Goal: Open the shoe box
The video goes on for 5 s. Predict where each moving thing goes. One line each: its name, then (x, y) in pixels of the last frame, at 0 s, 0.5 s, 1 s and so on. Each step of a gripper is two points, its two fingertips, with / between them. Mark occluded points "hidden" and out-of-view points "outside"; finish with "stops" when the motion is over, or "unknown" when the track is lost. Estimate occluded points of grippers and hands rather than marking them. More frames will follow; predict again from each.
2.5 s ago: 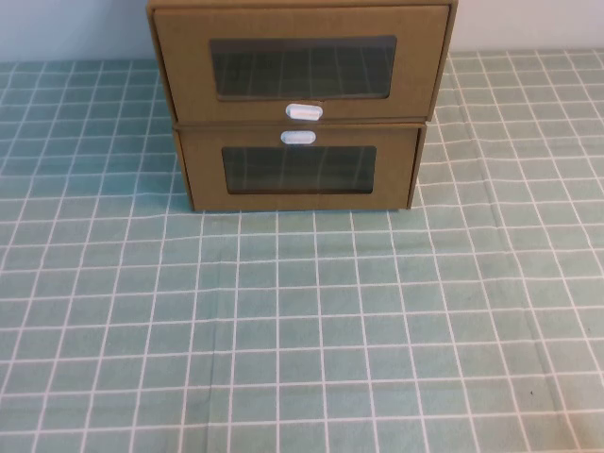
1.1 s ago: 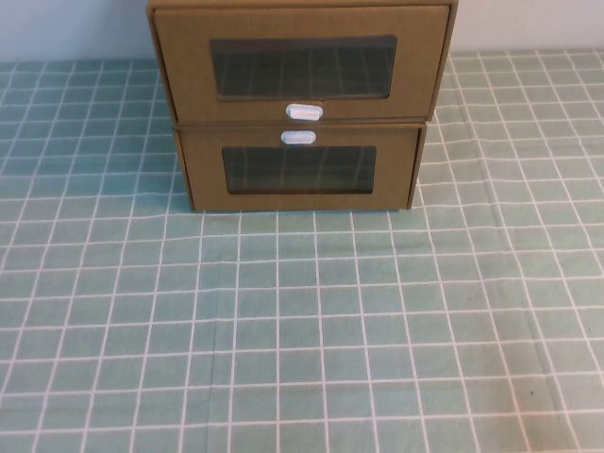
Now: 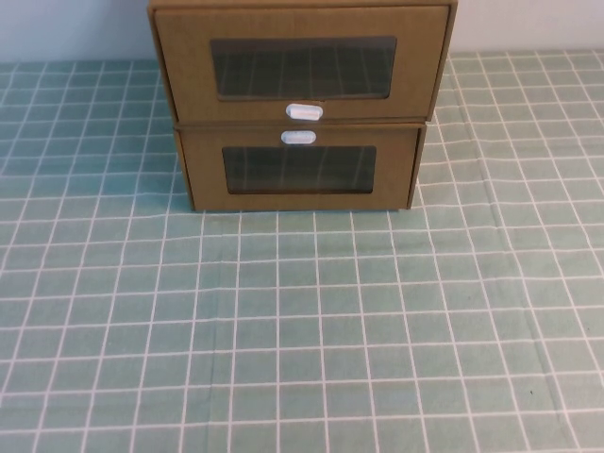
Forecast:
brown cardboard shoe box drawer with window and white tab: (302, 64) (303, 64) (303, 64) (304, 66) (306, 73) (309, 80) (309, 77) (308, 85) (313, 128) (314, 150) (308, 151)
left gripper: outside outside outside outside outside (311, 11)/(315, 3) (311, 12)/(315, 4) (309, 9)/(313, 2) (300, 7)/(304, 1) (296, 6)/(300, 1) (282, 4)/(286, 0)
right gripper: outside outside outside (416, 133)/(405, 171) (363, 123)/(354, 156) (311, 112)/(303, 142) (309, 114)/(304, 131) (306, 131)/(302, 142) (309, 225)/(305, 236) (313, 263)/(305, 280) (318, 217)/(296, 263)

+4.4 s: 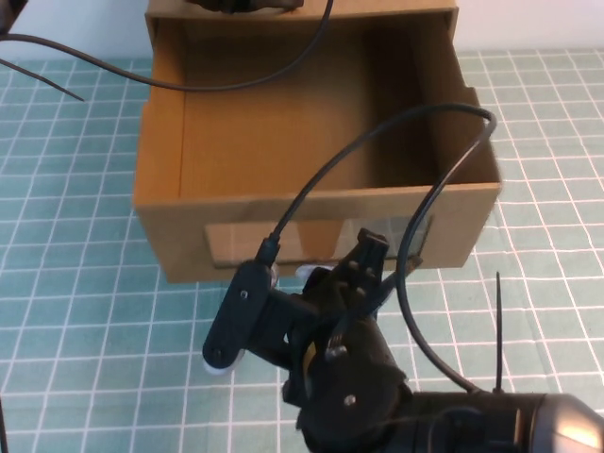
left gripper: (299, 7)/(303, 1) (282, 4)/(286, 0) outside outside outside outside outside outside outside outside outside
right gripper: (316, 270)/(311, 281) (298, 234)/(280, 277) (396, 151)/(361, 206) outside outside outside outside outside outside outside outside

